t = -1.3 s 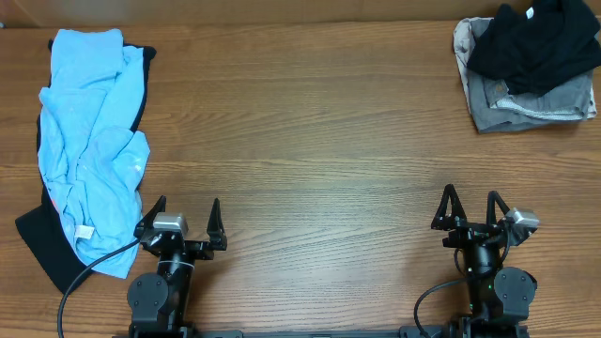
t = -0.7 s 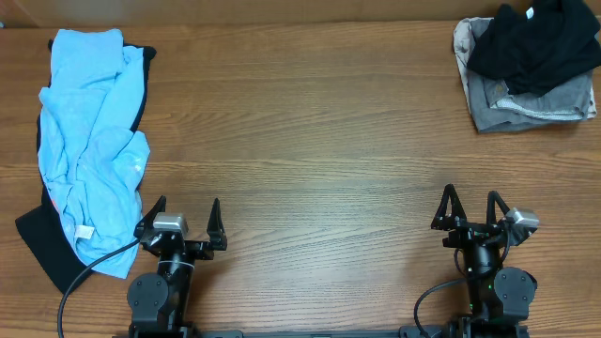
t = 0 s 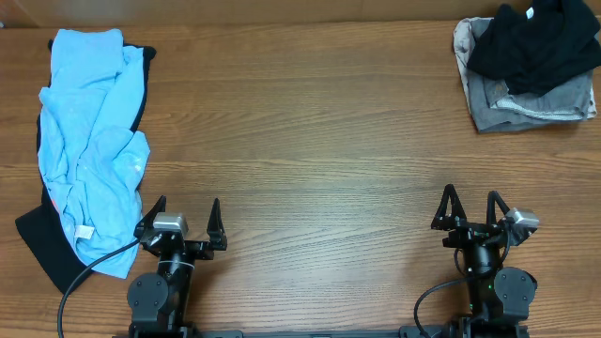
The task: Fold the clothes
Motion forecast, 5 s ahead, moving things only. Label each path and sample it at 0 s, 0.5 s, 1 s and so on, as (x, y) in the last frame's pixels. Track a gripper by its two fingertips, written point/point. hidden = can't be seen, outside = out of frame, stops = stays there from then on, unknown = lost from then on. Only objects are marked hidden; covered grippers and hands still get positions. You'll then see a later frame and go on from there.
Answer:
robot's left gripper: (166, 198)/(215, 199) (166, 198)/(215, 199) (166, 198)/(215, 199) (166, 198)/(215, 199) (166, 198)/(215, 199) (159, 191)/(211, 193) (140, 180)/(198, 182) (134, 118)/(194, 118) (131, 97)/(183, 95) (119, 132)/(148, 128) (134, 156)/(156, 152)
robot's right gripper: (448, 186)/(490, 192) (448, 186)/(490, 192) (448, 186)/(490, 192) (448, 186)/(490, 192) (448, 186)/(490, 192) (447, 186)/(489, 191) (447, 188)/(496, 185) (462, 156)/(517, 158) (431, 122)/(474, 128) (416, 131)/(448, 140) (415, 142)/(447, 152)

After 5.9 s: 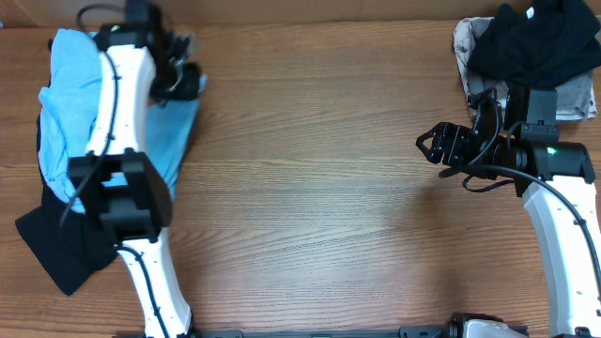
light blue t-shirt: (113, 122) (193, 109) (238, 112) (271, 115) (276, 115) (281, 115) (285, 115) (310, 121) (340, 128) stops
black garment with white logo: (87, 167) (89, 167) (93, 165) (95, 164) (95, 164) (95, 163) (96, 163) stops
robot's left gripper: (204, 90)/(205, 90) (330, 85)/(330, 85) (400, 43)/(414, 52) outside/(344, 6) (176, 32)/(225, 33) (155, 31)/(207, 32) (155, 33)/(206, 34) (162, 46)/(212, 47) stops
robot's right gripper: (418, 143)/(446, 151) (419, 141)/(447, 150) (445, 135)/(473, 150) (395, 131)/(424, 136) (360, 152)/(384, 153) (362, 164)/(375, 164) (405, 169)/(405, 169) (481, 158)/(481, 158) (391, 118)/(419, 118) (310, 176)/(342, 158) (340, 176)/(341, 176)

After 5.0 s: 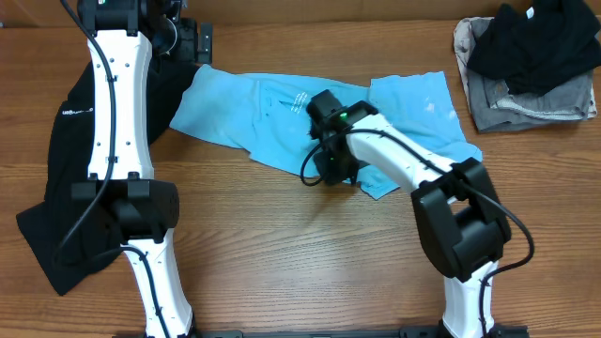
light blue t-shirt: (340, 128) (338, 128) (335, 129) (342, 140) (346, 146) stops
robot's left gripper: (162, 50)/(210, 51) (163, 58)/(210, 58) (163, 63)/(211, 65) (165, 68)/(209, 69) (180, 47)/(219, 51) (209, 46)/(243, 48) (213, 66)/(242, 64) (202, 71)/(229, 68) (204, 73)/(222, 71) (210, 70)/(215, 70) (206, 60)/(206, 60)
robot's right gripper: (340, 176)/(341, 176) (393, 188)/(396, 187) (408, 203)/(408, 203) (423, 206)/(427, 207) (412, 174)/(437, 181) (404, 169)/(434, 178) (403, 169)/(435, 178) (402, 169)/(435, 178) (402, 166)/(435, 175) stops

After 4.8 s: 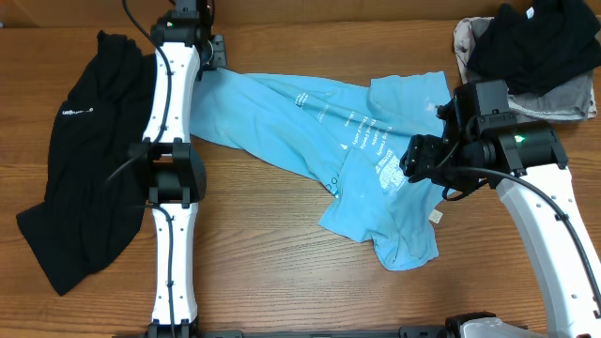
robot's left gripper: (209, 60)/(209, 60) (199, 63)/(199, 63) (175, 38)/(175, 38) (163, 26)/(163, 26) (163, 26)/(163, 26) (183, 49)/(183, 49) (201, 56)/(202, 56) stops
robot's right gripper: (401, 165)/(435, 174) (401, 171)/(434, 180) (399, 212)/(432, 225) (356, 240)/(383, 247) (369, 251)/(393, 263) (431, 220)/(445, 236) (418, 191)/(441, 205) (323, 215)/(356, 213) (326, 243)/(351, 237) (343, 243)/(347, 242) (328, 248)/(351, 243)

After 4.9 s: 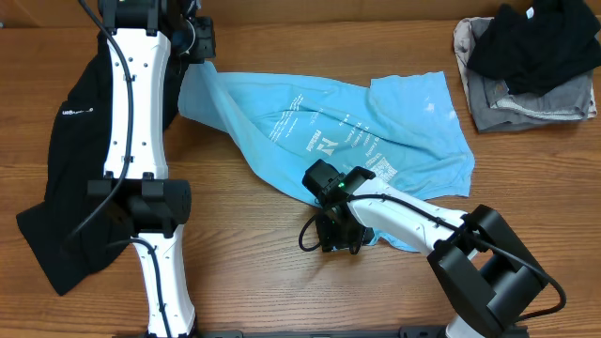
light blue t-shirt: (342, 146) (342, 146) (332, 125) (322, 104) (316, 96) (323, 143) (321, 90) (322, 27) (323, 38) (322, 77) (317, 122)
robot's left gripper: (201, 53)/(202, 53) (201, 53)/(202, 53) (201, 51)/(201, 51) outside outside outside outside outside (141, 26)/(141, 26) (149, 54)/(149, 54) (139, 140)/(140, 140)
robot's right gripper: (329, 247)/(351, 242) (343, 248)/(346, 247) (359, 243)/(360, 243) (496, 87)/(497, 87) outside outside outside outside (474, 32)/(474, 32) (501, 83)/(501, 83) (493, 200)/(493, 200)

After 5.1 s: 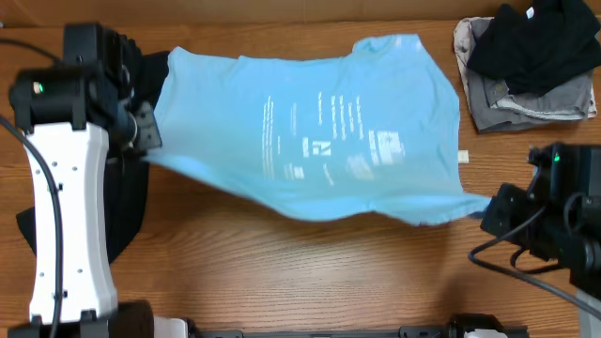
robot's left gripper: (137, 153)/(137, 153) (136, 187)/(136, 187) (147, 165)/(147, 165) (161, 168)/(161, 168) (146, 165)/(172, 150) (127, 90)/(176, 74) (145, 37)/(190, 31) (164, 52)/(203, 48) (171, 66)/(202, 63) (177, 64)/(194, 63) (185, 69)/(185, 69)
robot's right gripper: (492, 212)/(492, 212) (483, 194)/(483, 195) (459, 154)/(459, 154) (443, 161)/(443, 161) (428, 140)/(456, 146) (438, 91)/(480, 98) (439, 76)/(482, 83) (430, 91)/(471, 98) (430, 90)/(471, 97) (430, 88)/(472, 96) (425, 84)/(466, 88)

